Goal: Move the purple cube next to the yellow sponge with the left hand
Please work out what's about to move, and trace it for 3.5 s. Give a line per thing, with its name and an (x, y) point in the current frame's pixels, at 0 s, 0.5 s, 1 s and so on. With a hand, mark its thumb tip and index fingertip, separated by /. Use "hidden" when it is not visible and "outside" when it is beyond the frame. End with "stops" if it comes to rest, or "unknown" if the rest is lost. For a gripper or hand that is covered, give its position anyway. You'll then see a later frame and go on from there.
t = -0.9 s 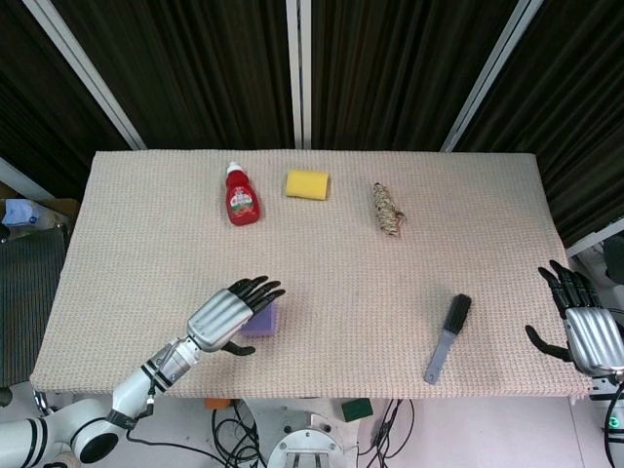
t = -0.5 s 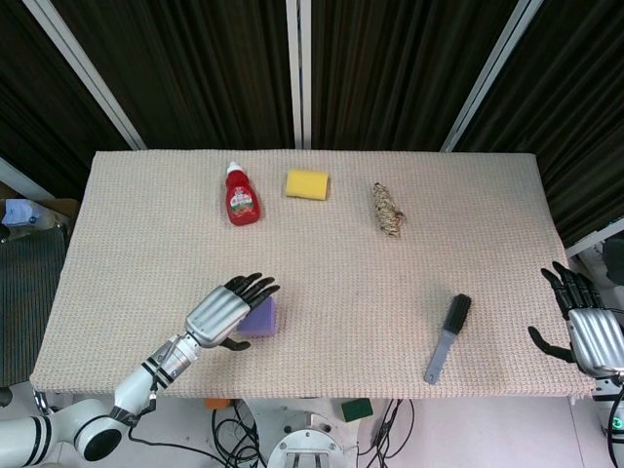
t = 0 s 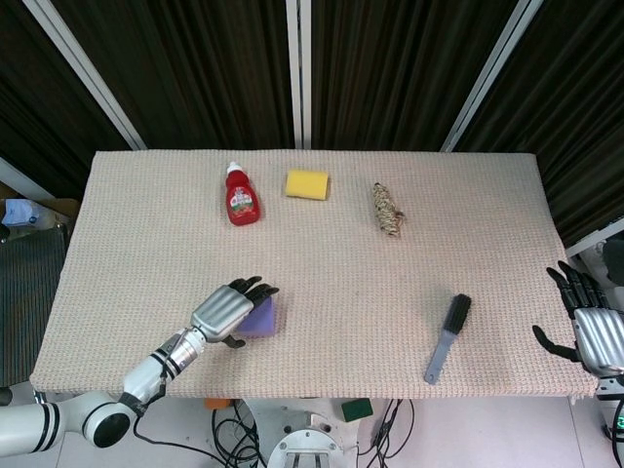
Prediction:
purple cube: (258, 317) (256, 318) (268, 288) (308, 249) (321, 248) stops
left robot hand: (244, 343)/(277, 291) (249, 339)/(271, 303) (264, 310)/(283, 273) (305, 268)/(321, 232) (318, 264)/(336, 230) (325, 259)/(339, 204) (240, 250)/(248, 180) (112, 338)/(93, 275)
right robot hand: (534, 328)/(548, 269) (533, 328)/(546, 270) (533, 328)/(546, 270) (541, 327)/(556, 268) (545, 325)/(562, 267) (544, 325)/(559, 267) (533, 325)/(546, 267) (541, 326)/(557, 270)

